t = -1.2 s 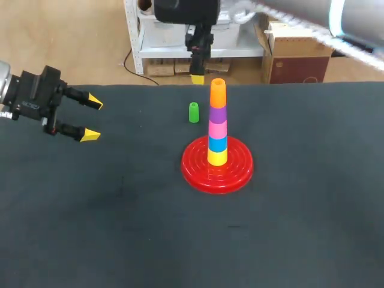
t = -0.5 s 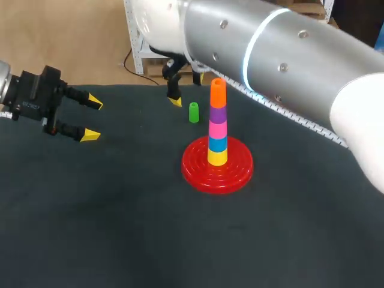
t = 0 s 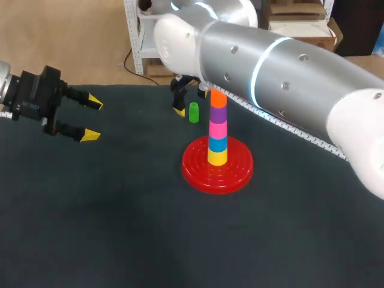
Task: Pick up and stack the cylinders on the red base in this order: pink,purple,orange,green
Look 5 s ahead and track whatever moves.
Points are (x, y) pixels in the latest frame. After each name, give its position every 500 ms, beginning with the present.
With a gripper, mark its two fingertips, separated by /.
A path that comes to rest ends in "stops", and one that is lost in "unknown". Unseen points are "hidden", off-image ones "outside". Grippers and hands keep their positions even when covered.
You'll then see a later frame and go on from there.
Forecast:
green cylinder: (194, 112) (194, 112) (194, 112) (194, 112) (194, 112) (194, 112) (194, 112) (194, 112) (192, 106) (196, 84) (202, 56)
robot's right gripper: (182, 114)/(202, 97) (183, 112)/(202, 96) (184, 114)/(203, 99) (184, 114)/(202, 99) (186, 115)/(203, 99) (189, 111)/(198, 100) (189, 110)/(196, 102) (190, 109)/(195, 103) (190, 106)/(194, 101) (190, 79)/(193, 74) (196, 51)/(199, 43)

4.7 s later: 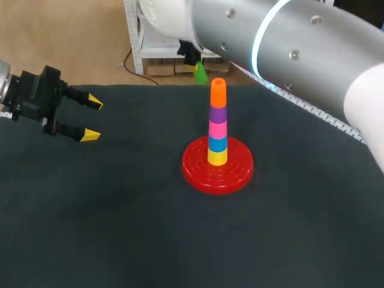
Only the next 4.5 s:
green cylinder: (200, 73) (204, 45) (214, 52) (211, 58) (210, 66) (211, 76) (213, 69) (225, 68) (221, 71) (218, 73)
robot's right gripper: (195, 68)/(198, 61) (195, 39)/(200, 31) (206, 46)/(211, 38) (200, 53)/(205, 45) (205, 58)/(211, 50) (208, 71)/(214, 63) (213, 62)/(218, 55) (224, 58)/(229, 51) (219, 63)/(223, 56) (213, 70)/(217, 64)

